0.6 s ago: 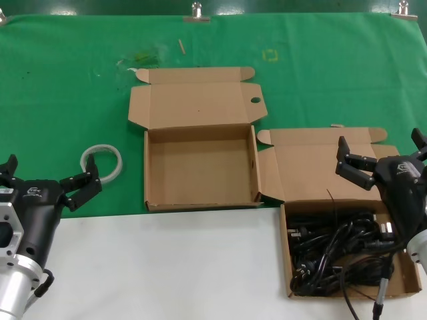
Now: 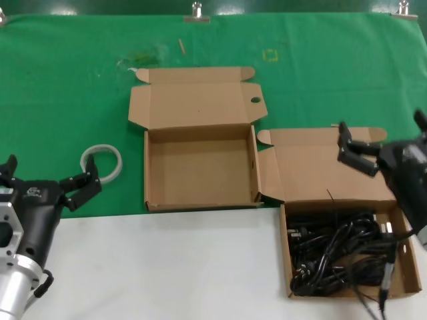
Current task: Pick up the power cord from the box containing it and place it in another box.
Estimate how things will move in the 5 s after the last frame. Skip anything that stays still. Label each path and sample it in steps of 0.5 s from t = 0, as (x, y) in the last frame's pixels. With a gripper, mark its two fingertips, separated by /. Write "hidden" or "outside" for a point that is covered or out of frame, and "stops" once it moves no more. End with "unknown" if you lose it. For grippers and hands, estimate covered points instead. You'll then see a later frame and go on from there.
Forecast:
bundled black power cord: (323, 259) (323, 259) (323, 259) (323, 259) (323, 259) (323, 260) (322, 255) (307, 210) (233, 161) (202, 150) (199, 164)
robot's left gripper: (20, 148)/(95, 151) (24, 147)/(92, 150) (36, 143)/(84, 145) (52, 140)/(71, 141) (58, 139)/(65, 140) stops
robot's right gripper: (339, 128)/(411, 115) (336, 237)/(384, 159) outside/(370, 251) (325, 297)/(323, 224) (323, 300)/(318, 241) (319, 290)/(315, 254) (314, 285)/(312, 272) (311, 206)/(311, 195) (234, 138)/(235, 128) (194, 162)/(195, 154) (204, 162)/(205, 152)

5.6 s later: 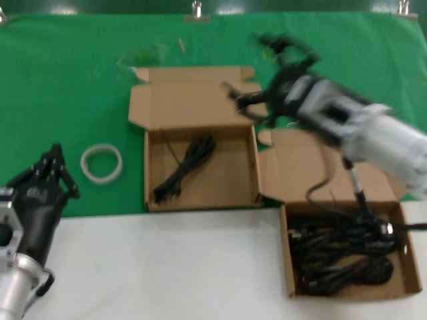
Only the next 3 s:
robot's left gripper: (59, 139)/(64, 140) (59, 139)/(64, 140) (59, 139)/(64, 140) (58, 139)/(65, 140) (53, 140)/(70, 140) (39, 142)/(82, 144) (27, 145)/(90, 148)
robot's right gripper: (235, 84)/(256, 50) (336, 12)/outside (333, 37)/outside (334, 62)/(415, 26) (337, 87)/(415, 62) (340, 115)/(414, 100) (342, 139)/(413, 130)

